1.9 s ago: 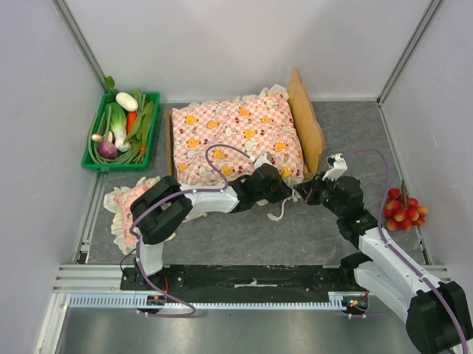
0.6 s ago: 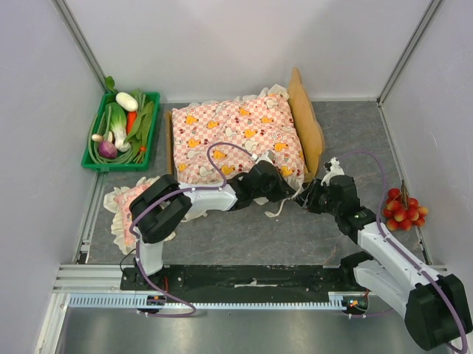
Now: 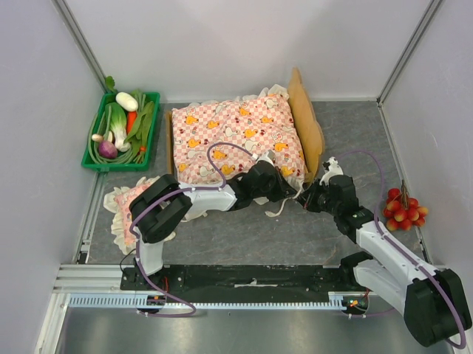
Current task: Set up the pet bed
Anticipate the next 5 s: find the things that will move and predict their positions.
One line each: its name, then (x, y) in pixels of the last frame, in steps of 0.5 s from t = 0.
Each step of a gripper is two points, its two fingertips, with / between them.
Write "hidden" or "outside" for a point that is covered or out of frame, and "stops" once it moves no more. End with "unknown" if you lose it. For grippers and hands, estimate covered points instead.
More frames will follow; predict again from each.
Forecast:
robot's left gripper: (297, 193)/(297, 193) (284, 202)/(289, 201) (278, 209)/(286, 213) (276, 209)/(282, 213) (278, 211)/(278, 211) (264, 209)/(264, 209) (248, 211)/(248, 211) (249, 210)/(249, 210) (247, 194)/(263, 202) (166, 155)/(189, 151) (166, 183)/(186, 177)
robot's right gripper: (296, 198)/(296, 198) (304, 203)/(304, 203) (303, 202)/(303, 202) (302, 202)/(302, 202) (308, 196)/(308, 196) (326, 179)/(326, 179) (333, 173)/(333, 173) (333, 171)/(333, 171) (324, 180)/(338, 186) (312, 148)/(330, 150) (317, 144)/(332, 146)

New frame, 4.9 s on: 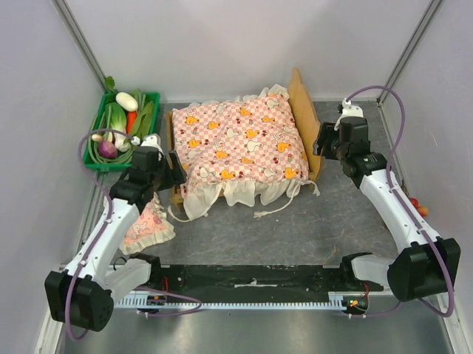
wooden pet bed frame: (251, 146) (255, 146) (262, 147) (265, 150) (264, 153) (264, 153) (264, 153) (267, 156) (275, 153) (277, 147) (272, 151)
pink checkered ruffled mattress: (240, 148) (243, 148) (253, 149) (258, 153) (257, 157) (257, 157) (257, 157) (259, 158) (271, 154) (274, 151) (271, 158)
robot's left gripper: (164, 179)/(185, 173) (177, 189)/(192, 184) (205, 202)/(216, 199) (233, 231)/(244, 233) (217, 202)/(233, 204) (159, 137)/(178, 131) (171, 137)/(185, 132) (185, 153)/(195, 147) (213, 176)/(226, 174) (234, 195)/(247, 193) (236, 204)/(251, 203)
robot's right gripper: (316, 144)/(332, 146) (318, 142)/(328, 143) (329, 132)/(341, 133) (322, 119)/(340, 120) (351, 113)/(375, 121) (289, 197)/(306, 203) (278, 195)/(295, 202) (282, 188)/(297, 194) (300, 178)/(317, 182) (307, 150)/(326, 151) (336, 121)/(362, 127)

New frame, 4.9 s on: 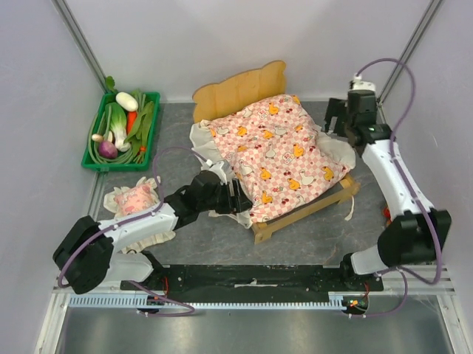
wooden pet bed frame: (272, 151) (272, 151) (269, 154) (266, 156) (258, 170) (259, 164) (262, 156) stops
pink checkered ruffled mattress: (271, 158) (266, 157) (267, 161) (267, 165) (261, 178) (264, 168) (268, 158) stops
robot's left gripper: (238, 206)/(253, 205) (215, 198)/(233, 198) (210, 200)/(228, 202) (210, 201)/(228, 202) (204, 185)/(223, 187) (201, 182)/(220, 186) (198, 181)/(218, 186) (178, 185)/(199, 184) (167, 205)/(188, 196) (166, 207)/(187, 197) (174, 206)/(194, 199)
robot's right gripper: (328, 125)/(353, 129) (332, 161)/(354, 171) (322, 188)/(340, 200) (316, 195)/(321, 200) (332, 186)/(332, 186) (331, 143)/(331, 143) (331, 132)/(343, 129) (304, 113)/(323, 112) (220, 191)/(230, 184) (206, 195)/(219, 191) (216, 189)/(216, 189)

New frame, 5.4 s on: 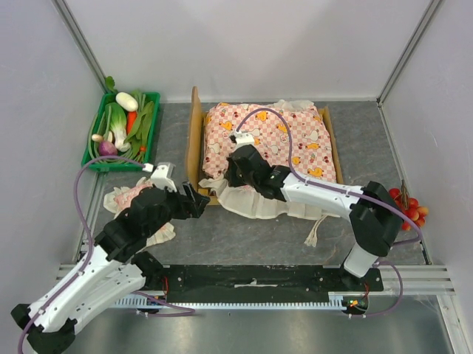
pink checkered ruffled mattress: (269, 157) (272, 154) (276, 151) (277, 151) stops
robot's left gripper: (190, 197)/(209, 198) (201, 194)/(217, 197) (212, 190)/(218, 192) (209, 179)/(219, 182) (224, 183)/(233, 187) (226, 180)/(234, 183) (228, 176)/(238, 179) (227, 172)/(237, 175) (228, 172)/(236, 174) (227, 175)/(235, 177) (231, 176)/(231, 176)
robot's right gripper: (227, 175)/(227, 175) (239, 171)/(239, 171) (238, 172)/(238, 172) (241, 165)/(241, 165) (250, 157)/(250, 157) stops

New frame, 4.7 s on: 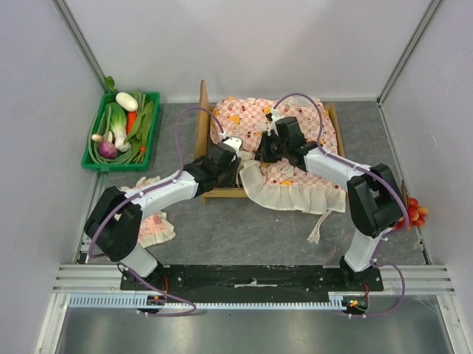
wooden pet bed frame: (269, 149) (269, 149) (269, 149) (269, 149) (269, 149) (269, 149) (269, 149) (268, 147) (268, 144) (267, 140) (267, 138)
pink checkered ruffled mattress: (280, 150) (280, 151) (280, 151) (280, 151) (278, 152) (277, 152) (276, 152) (275, 149) (273, 145) (272, 140) (272, 138)
robot's left gripper: (228, 176)/(235, 178) (231, 165)/(231, 165) (226, 159)/(226, 159) (230, 166)/(230, 166) (220, 204)/(220, 204) (220, 211)/(220, 211) (215, 205)/(223, 207) (189, 175)/(208, 176) (195, 167)/(209, 168) (197, 159)/(199, 159) (198, 155)/(200, 155)
robot's right gripper: (254, 158)/(254, 158) (252, 158)/(252, 158) (249, 156)/(249, 156) (245, 157)/(245, 157) (242, 166)/(242, 166) (245, 176)/(245, 176) (246, 175)/(252, 173) (253, 196)/(258, 192) (261, 216)/(267, 214) (252, 194)/(260, 192) (235, 201)/(245, 199)

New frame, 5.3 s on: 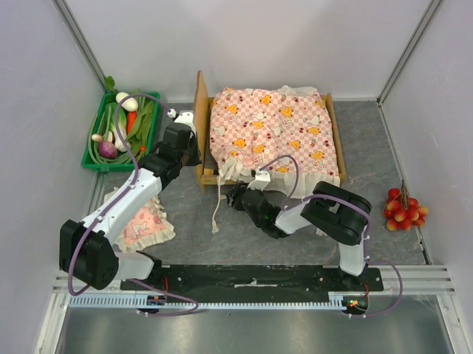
wooden pet bed frame: (267, 136) (267, 136) (268, 140) (269, 143) (269, 144) (267, 148) (264, 144) (261, 139) stops
pink checkered ruffled mattress: (272, 137) (272, 137) (274, 142) (275, 147) (276, 148) (274, 152) (271, 147) (267, 141) stops
robot's left gripper: (198, 154)/(200, 154) (198, 154)/(200, 154) (197, 153)/(199, 153) (197, 155)/(199, 155) (196, 155)/(199, 155) (194, 160)/(196, 160) (194, 161)/(196, 161) (190, 162)/(195, 161) (178, 162)/(201, 158) (177, 197)/(198, 192) (177, 205)/(197, 198)
robot's right gripper: (228, 192)/(238, 193) (232, 188)/(233, 188) (237, 194)/(237, 194) (230, 221)/(230, 221) (228, 234)/(231, 230) (242, 201)/(251, 196) (263, 204)/(272, 200) (263, 186)/(272, 183) (257, 194)/(266, 189) (228, 214)/(237, 209) (228, 224)/(235, 220)

